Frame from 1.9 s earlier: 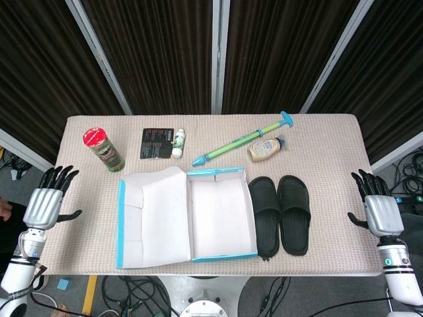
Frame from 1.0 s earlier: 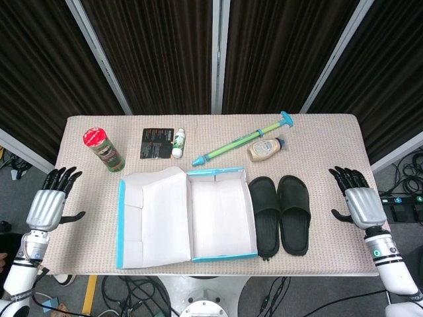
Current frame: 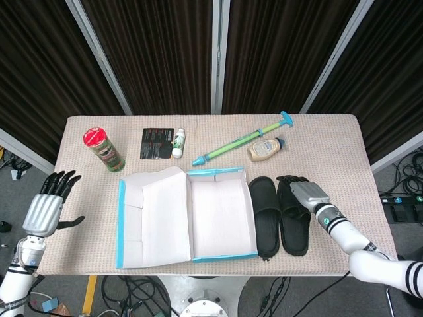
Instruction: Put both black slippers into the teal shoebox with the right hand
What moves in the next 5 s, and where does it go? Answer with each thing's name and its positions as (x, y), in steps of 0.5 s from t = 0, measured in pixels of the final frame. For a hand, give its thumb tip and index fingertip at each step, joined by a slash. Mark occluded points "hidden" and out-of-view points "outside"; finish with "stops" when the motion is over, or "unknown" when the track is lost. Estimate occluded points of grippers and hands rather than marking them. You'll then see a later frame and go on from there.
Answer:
black slipper: (265, 217) (265, 217) (265, 217) (265, 217) (265, 216) (266, 211) (272, 198) (275, 184) (245, 191) (216, 202) (202, 208)
left robot hand: (84, 217)/(81, 176) (80, 217)/(75, 175) (77, 216)/(71, 174) (74, 215)/(67, 174) (74, 215)/(67, 174) (74, 216)/(68, 174) (77, 217)/(71, 175) (80, 215)/(74, 174) (73, 214)/(65, 173) (67, 213)/(57, 172) (64, 212)/(53, 170)
right robot hand: (291, 215)/(277, 178) (281, 210)/(268, 179) (279, 207)/(266, 178) (277, 205)/(264, 181) (277, 204)/(265, 181) (277, 200)/(266, 176) (285, 192)/(276, 163) (292, 185)/(285, 147) (264, 191)/(253, 153) (234, 199)/(219, 164) (220, 202)/(204, 170)

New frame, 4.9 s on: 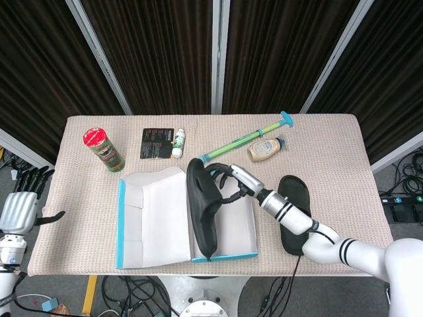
black slipper: (203, 207) (199, 211) (194, 213) (197, 212) (202, 211) (205, 210) stops
teal shoebox with hinged lid: (186, 217) (186, 217) (186, 217) (185, 217) (184, 214) (183, 211) stops
right robot hand: (221, 201)/(205, 170) (216, 204)/(200, 174) (213, 206)/(196, 176) (213, 207)/(196, 178) (217, 206)/(201, 179) (220, 206)/(205, 178) (221, 207)/(206, 176) (224, 210)/(205, 172) (247, 203)/(232, 160) (291, 205)/(274, 163) (306, 211)/(289, 174)

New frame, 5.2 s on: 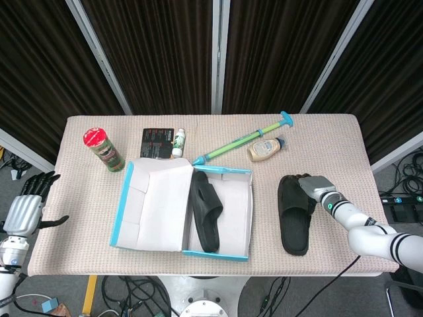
black slipper: (294, 215) (294, 215) (294, 213) (295, 210) (298, 205) (297, 193) (262, 192) (232, 197) (225, 203) (228, 206) (231, 209)
left robot hand: (68, 217)/(59, 176) (68, 217)/(60, 176) (68, 217)/(59, 176) (69, 217)/(60, 176) (70, 217)/(61, 176) (71, 215)/(62, 174) (65, 214)/(55, 173) (61, 214)/(49, 172) stops
right robot hand: (305, 212)/(288, 178) (303, 208)/(288, 179) (303, 205)/(289, 178) (305, 201)/(290, 175) (308, 196)/(296, 171) (309, 192)/(299, 161) (277, 192)/(266, 157) (249, 197)/(240, 161) (241, 202)/(233, 167) (242, 203)/(234, 171) (243, 205)/(236, 174)

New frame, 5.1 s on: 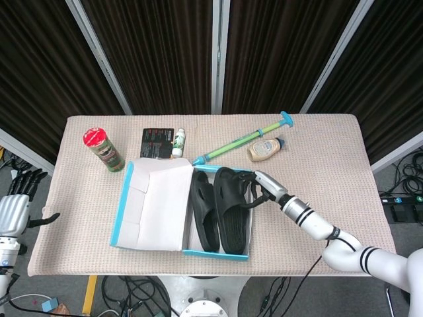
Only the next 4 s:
left robot hand: (59, 214)/(47, 173) (59, 214)/(47, 173) (59, 214)/(47, 173) (60, 213)/(47, 172) (59, 214)/(45, 172) (59, 214)/(45, 172) (61, 214)/(48, 172) (61, 217)/(51, 175) (61, 222)/(53, 180)
right robot hand: (243, 206)/(236, 175) (245, 205)/(237, 176) (242, 213)/(230, 176) (239, 219)/(222, 178) (231, 229)/(216, 186) (230, 229)/(211, 186) (254, 219)/(237, 175) (310, 217)/(301, 176) (344, 232)/(343, 192)

